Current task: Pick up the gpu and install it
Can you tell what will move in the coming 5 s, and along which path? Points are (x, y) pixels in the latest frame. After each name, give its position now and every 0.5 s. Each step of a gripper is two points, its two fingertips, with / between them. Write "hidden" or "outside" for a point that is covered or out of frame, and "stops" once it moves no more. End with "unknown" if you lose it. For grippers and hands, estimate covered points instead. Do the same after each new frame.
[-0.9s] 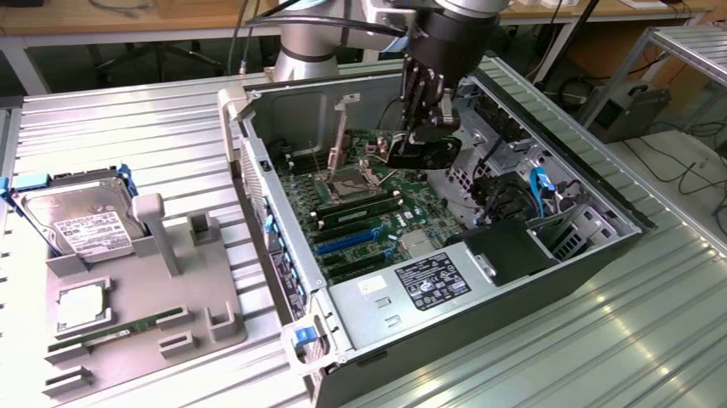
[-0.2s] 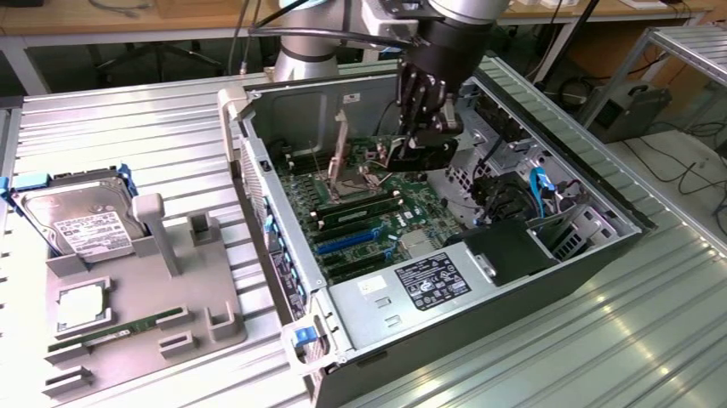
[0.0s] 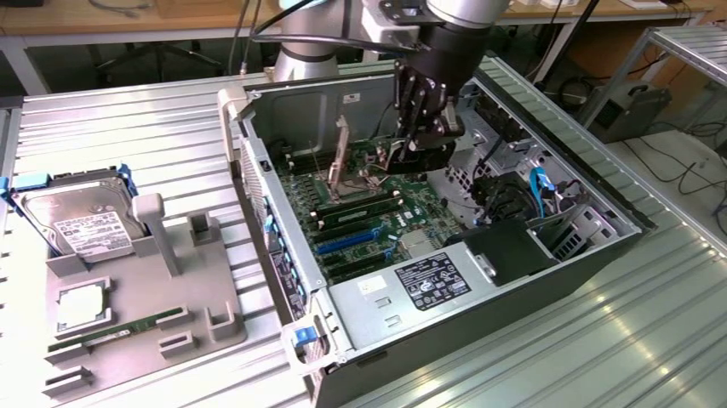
black graphics card with metal bracket: (401, 155) (399, 161) (396, 167) (394, 173) (385, 185) (375, 196) (368, 206) (364, 212) (361, 219) (358, 226) (356, 230)
black robot gripper: (412, 150)/(408, 142) (410, 156)/(406, 148) (408, 162)/(403, 155) (406, 169)/(401, 161) (395, 181)/(391, 173) (385, 192)/(382, 184) (378, 202)/(374, 194) (374, 209)/(370, 201) (370, 216)/(366, 207) (366, 223)/(362, 214) (363, 225)/(360, 216)

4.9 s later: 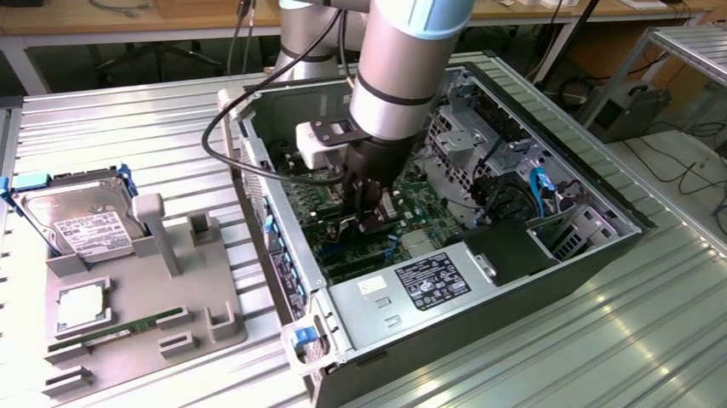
black robot gripper: (363, 227)/(360, 218) (363, 217)/(360, 210) (361, 209)/(358, 203) (357, 205)/(354, 199) (351, 210)/(349, 204) stops

